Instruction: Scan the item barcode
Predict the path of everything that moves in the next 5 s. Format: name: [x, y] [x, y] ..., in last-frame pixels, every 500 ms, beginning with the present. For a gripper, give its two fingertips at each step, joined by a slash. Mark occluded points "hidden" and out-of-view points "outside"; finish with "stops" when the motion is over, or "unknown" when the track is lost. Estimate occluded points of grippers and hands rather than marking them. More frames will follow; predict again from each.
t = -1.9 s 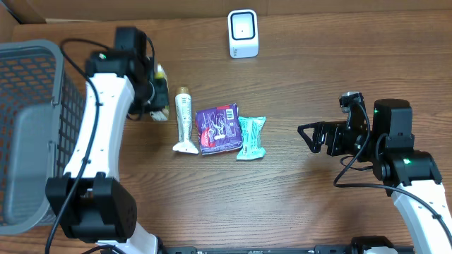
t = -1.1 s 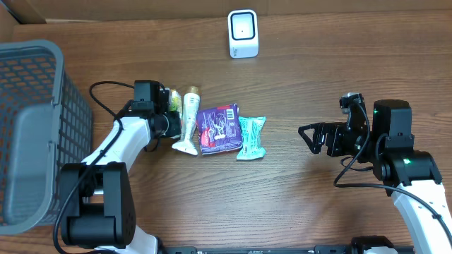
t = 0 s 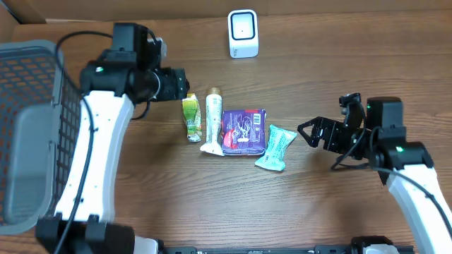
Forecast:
teal wipes packet: [276, 148] [276, 148] [276, 148] [276, 148] [275, 149] [290, 141] [304, 137] [302, 140] [302, 140] [302, 142] [305, 144]
robot's right gripper: [298, 129]/[322, 136] [292, 142]/[309, 152] [284, 141]/[299, 146] [283, 133]/[300, 135] [283, 138]/[295, 138] [295, 135]/[295, 135] [334, 135]/[334, 135] [312, 147]/[331, 157] [306, 126]/[306, 126] [305, 144]/[305, 144] [297, 140]/[311, 146]

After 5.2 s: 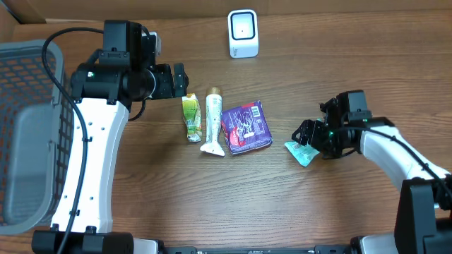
teal wipes packet: [308, 145] [311, 145] [311, 145] [310, 144] [306, 140] [306, 129] [300, 128] [295, 127] [315, 86] [314, 25] hidden
robot's right gripper: [294, 138]/[314, 146] [306, 122]/[332, 126] [314, 131]/[336, 131] [315, 135]/[330, 133] [314, 137]/[322, 139] [313, 128]/[328, 137] [306, 129]/[321, 132] [305, 130]/[305, 130] [326, 96]/[326, 96] [314, 18]/[314, 18] outside

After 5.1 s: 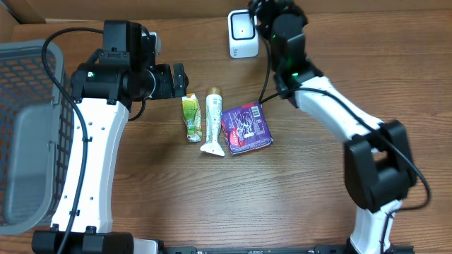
teal wipes packet: hidden [256, 14] [251, 22] [252, 25] [260, 29] [283, 49] [311, 79] [340, 109] [352, 121] stops
robot's right gripper: outside [252, 24]/[252, 24] [256, 22]/[256, 22] [257, 22]/[257, 22] [271, 17]/[271, 17] [321, 76]/[322, 76] [355, 120]/[355, 120] [344, 116]/[358, 140] [328, 94]/[348, 116] [252, 129]/[255, 130] [219, 140]/[220, 140]

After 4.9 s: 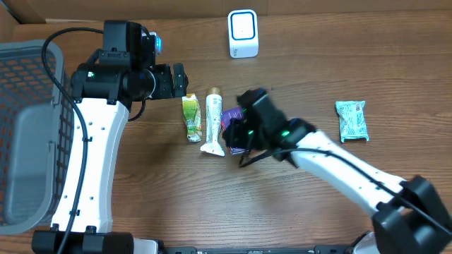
purple packet: [246, 128] [246, 126] [254, 117] [261, 108] [262, 107] [260, 106] [258, 100] [267, 82] [277, 63] [289, 32] [280, 11]
robot's right gripper: [223, 137]/[224, 137] [228, 144]/[228, 144] [256, 140]/[256, 140] [288, 116]/[294, 119] [277, 100]/[296, 112] [268, 105]/[284, 117] [275, 104]/[277, 106] [276, 104]/[276, 105] [300, 73]/[300, 73] [295, 7]/[295, 7] outside

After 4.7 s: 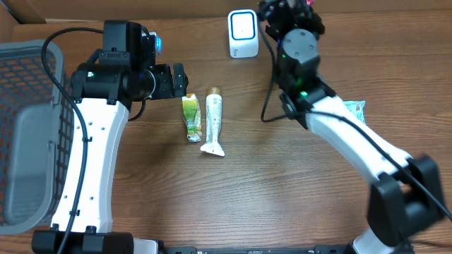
purple packet: [294, 16] [271, 7] [250, 1] [245, 1] [245, 0] [267, 12] [302, 33] [338, 53] [392, 106] [393, 110] [393, 111]
robot's right gripper: outside outside [253, 5]/[253, 5] [248, 8]/[248, 8] [248, 6]/[248, 6] [255, 5]/[255, 5] [274, 34]/[274, 34] [362, 60]/[362, 60] [404, 110]/[408, 119] [397, 78]/[411, 107] [296, 58]/[320, 72]

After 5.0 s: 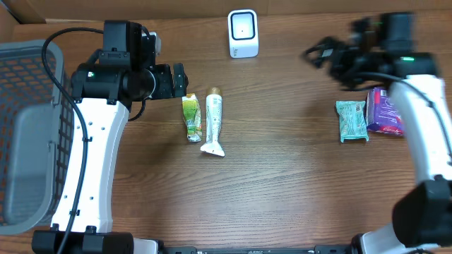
white tube with gold cap: [213, 122] [213, 122] [213, 123] [237, 121] [258, 117] [256, 116] [253, 116] [253, 116] [252, 116] [253, 117] [257, 108]
robot's right gripper: [296, 58]/[320, 72] [233, 105]/[239, 107] [212, 122]/[223, 124] [227, 130]/[227, 130] [263, 115]/[265, 114] [253, 116]/[275, 112] [271, 101]/[294, 100] [247, 126]/[268, 119] [247, 128]/[262, 123] [254, 126]/[256, 126] [260, 119]/[262, 118]

